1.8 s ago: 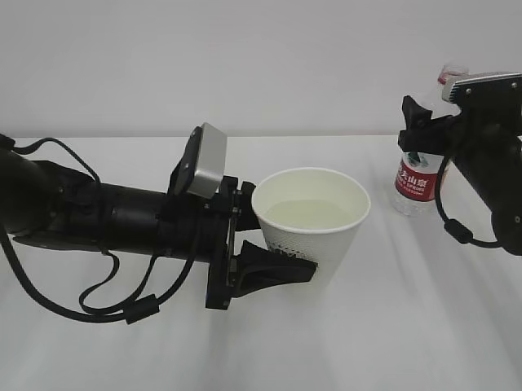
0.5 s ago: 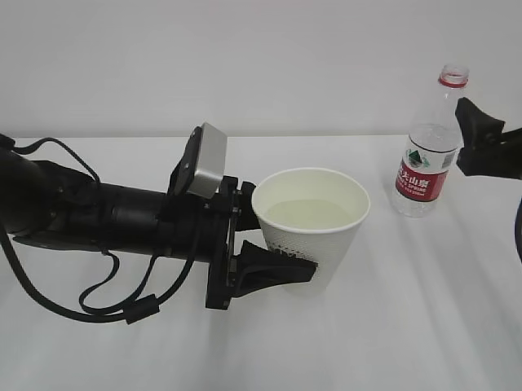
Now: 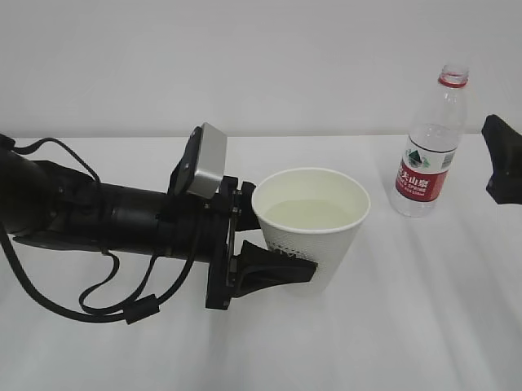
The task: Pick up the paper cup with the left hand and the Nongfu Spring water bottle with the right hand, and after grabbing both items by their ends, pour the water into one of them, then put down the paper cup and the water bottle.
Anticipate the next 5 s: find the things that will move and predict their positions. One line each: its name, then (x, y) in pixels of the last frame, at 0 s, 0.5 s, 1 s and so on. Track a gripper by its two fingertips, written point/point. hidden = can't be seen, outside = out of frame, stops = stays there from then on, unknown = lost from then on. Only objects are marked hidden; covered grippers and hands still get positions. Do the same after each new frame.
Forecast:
white paper cup: (311, 228) (311, 227) (302, 198) (282, 166) (242, 135) (182, 109) (131, 97) (94, 95) (66, 99) (62, 120) (62, 143)
robot's left gripper: (309, 227)/(315, 268) (309, 225)/(315, 266) (304, 203)/(316, 237) (283, 168)/(301, 194) (240, 138)/(261, 158) (182, 114)/(205, 126) (130, 102)/(156, 110) (88, 98)/(117, 102) (62, 108)/(91, 111) (58, 110)/(88, 112) (59, 139)/(89, 142)
robot's right gripper: (490, 128)/outside (489, 143)/outside (489, 143)/outside (489, 143)/outside (489, 143)/outside (489, 143)/outside (489, 143)/outside (489, 143)/outside (489, 143)/outside (484, 144)/outside (482, 148)/outside

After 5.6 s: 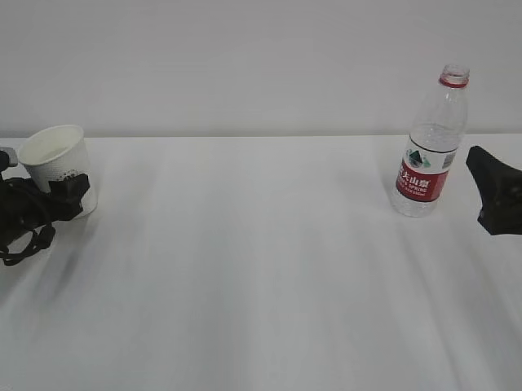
robot's left gripper: (57, 179)/(86, 179) (53, 180)/(91, 180) (55, 180)/(96, 181) (50, 204)/(92, 206) (29, 192)/(73, 195) (3, 156)/(51, 160) outside/(9, 96) outside outside outside outside
robot's right gripper: (473, 158)/outside (471, 160)/outside (469, 161)/outside (469, 161)/outside (469, 161)/outside (468, 163)/outside (491, 134)/outside outside outside outside outside

